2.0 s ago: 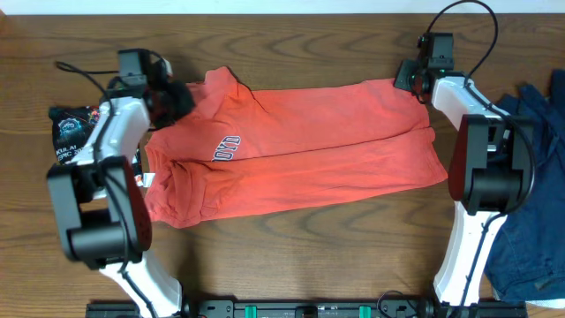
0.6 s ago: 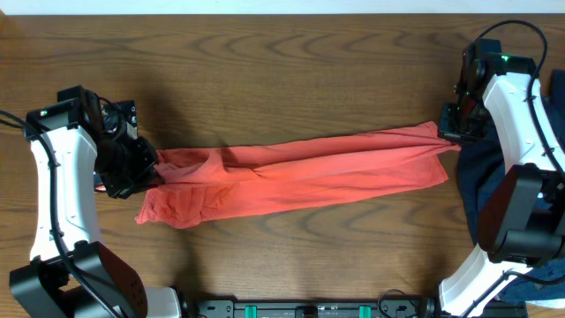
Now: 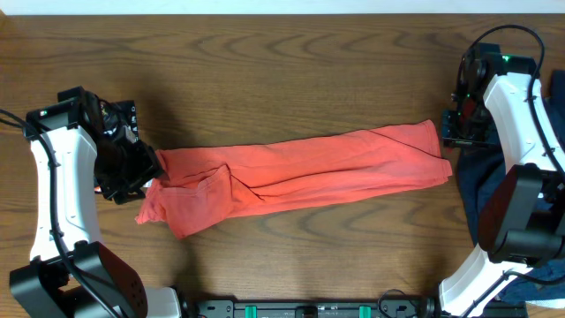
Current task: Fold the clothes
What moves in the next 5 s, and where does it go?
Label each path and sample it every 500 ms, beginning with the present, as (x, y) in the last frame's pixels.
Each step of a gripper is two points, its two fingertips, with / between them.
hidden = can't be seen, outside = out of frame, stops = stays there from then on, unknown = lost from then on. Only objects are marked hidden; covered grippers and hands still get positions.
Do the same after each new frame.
robot's left gripper: (146, 193)/(168, 178) (191, 171)/(216, 163) (214, 172)/(233, 168) (232, 157)/(233, 157) (244, 160)/(265, 161) (183, 164)/(212, 162) (189, 182)/(203, 179) (188, 168)/(189, 167) (156, 164)/(187, 156) (176, 164)/(186, 160) (169, 194)/(196, 185)
robot's right gripper: (448, 150)/(464, 152) (441, 153)/(459, 155) (442, 152)/(458, 154) (442, 152)/(458, 154) (442, 153)/(457, 154) (442, 153)/(457, 154) (443, 153)/(457, 154) (443, 153)/(457, 154) (443, 153)/(457, 154) (445, 151)/(463, 152) (430, 152)/(447, 150)

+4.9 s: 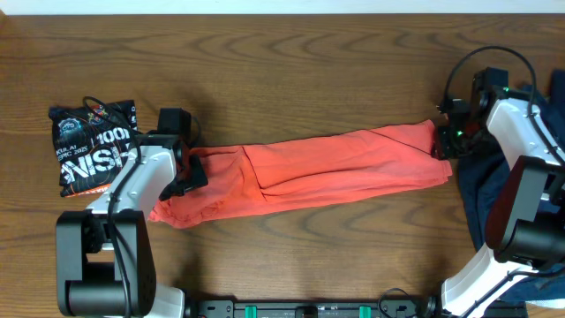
red t-shirt: (290, 176) (290, 176) (302, 174) (303, 173) (283, 176) (275, 177) (275, 176) (277, 176) (277, 176) (277, 176) (269, 171)
robot's left gripper: (172, 191)/(195, 183) (153, 173)/(188, 157) (149, 178)/(186, 161) (146, 183)/(183, 164) (147, 183)/(185, 164) (147, 184)/(185, 165) (146, 191)/(187, 170) (159, 201)/(196, 183) (179, 192)/(202, 183) (194, 187)/(195, 186) (146, 180)/(147, 179)
robot's right gripper: (433, 153)/(450, 152) (421, 159)/(435, 157) (428, 161)/(428, 161) (443, 138)/(443, 138) (361, 151)/(361, 151) (312, 168)/(332, 157) (316, 161)/(346, 148) (379, 137)/(416, 136) stops

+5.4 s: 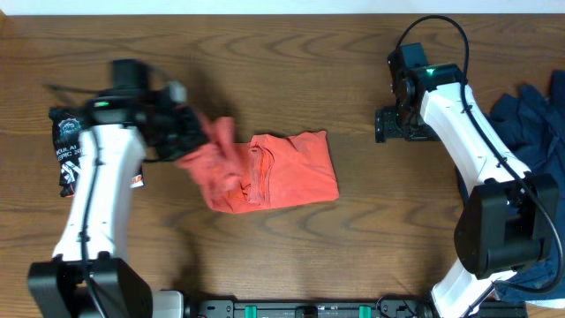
red t-shirt: (262, 167) (283, 170) (285, 170) (285, 171) (286, 171) (294, 170) (301, 169) (302, 172) (300, 175) stops
robot's left gripper: (211, 139)/(212, 139) (303, 154)/(304, 154) (300, 151)/(320, 148) (219, 109)/(241, 101) (228, 135)/(252, 125) (235, 143)/(259, 134) (241, 161)/(264, 154) (231, 190)/(254, 184) (231, 191)/(255, 186) (231, 191)/(254, 186) (234, 117)/(265, 109)
robot's right gripper: (385, 137)/(422, 136) (385, 140)/(423, 138) (377, 142)/(414, 138) (302, 145)/(320, 129) (272, 177)/(293, 152) (340, 168)/(341, 168) (375, 162)/(384, 162) (343, 149)/(349, 146) (335, 159)/(341, 154) (381, 149)/(390, 149) (360, 157)/(371, 157)

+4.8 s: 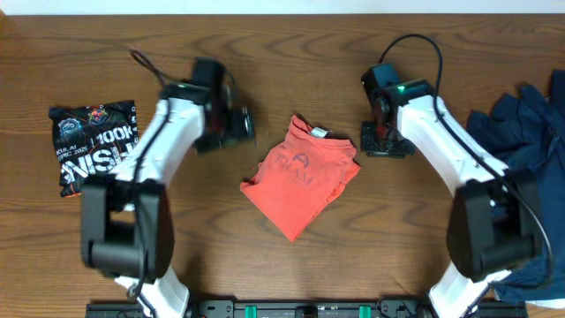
red t-shirt: (299, 177) (299, 177) (298, 180) (305, 184) (308, 184) (308, 185) (300, 178) (269, 152) (175, 131) (99, 132) (84, 145)
robot's left gripper: (222, 139)/(254, 130) (267, 139)/(295, 135) (272, 161)/(300, 159) (283, 164)/(313, 155) (271, 143)/(303, 138) (278, 145)/(310, 144) (314, 161)/(320, 161) (285, 138)/(286, 137) (144, 84)/(145, 84) (50, 116)/(60, 105) (24, 136)/(48, 101)
robot's right gripper: (372, 153)/(384, 153) (337, 173)/(346, 173) (346, 169)/(354, 170) (345, 142)/(357, 141) (365, 149)/(377, 149) (389, 140)/(403, 142) (392, 143)/(407, 145) (399, 139)/(415, 141) (406, 141)/(422, 144) stops

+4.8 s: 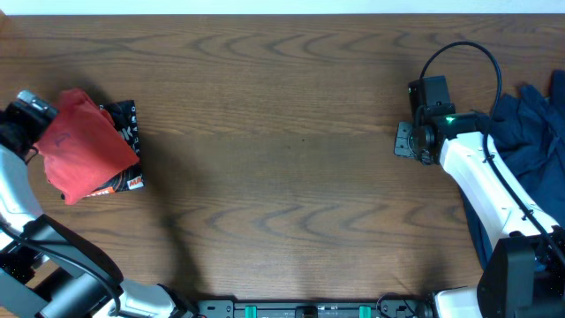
robot's left gripper: (20, 141)/(45, 106) (73, 107)/(99, 78) (194, 130)/(234, 122) (172, 155)/(218, 149) (145, 192)/(196, 187) (146, 205)/(196, 200) stops
robot's right gripper: (406, 143)/(423, 146) (394, 134)/(422, 139) (404, 129)/(447, 138) (451, 131)/(499, 148) (458, 163)/(507, 181) (446, 194)/(494, 212) (447, 167)/(499, 178) (424, 166)/(476, 165) (412, 178)/(461, 176) stops

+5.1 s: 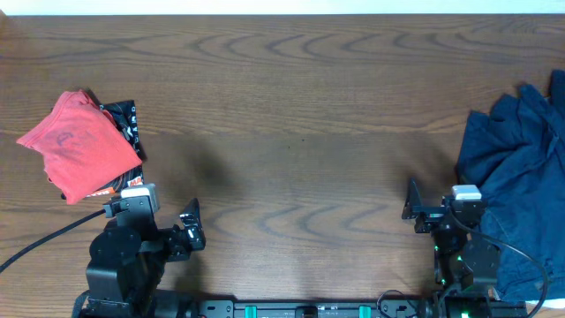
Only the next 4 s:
robot's left gripper: (147, 206)/(196, 200) (147, 206)/(196, 201) (147, 206)/(196, 201) (131, 218)/(179, 204) (138, 190)/(182, 180) (140, 184)/(185, 177) stops

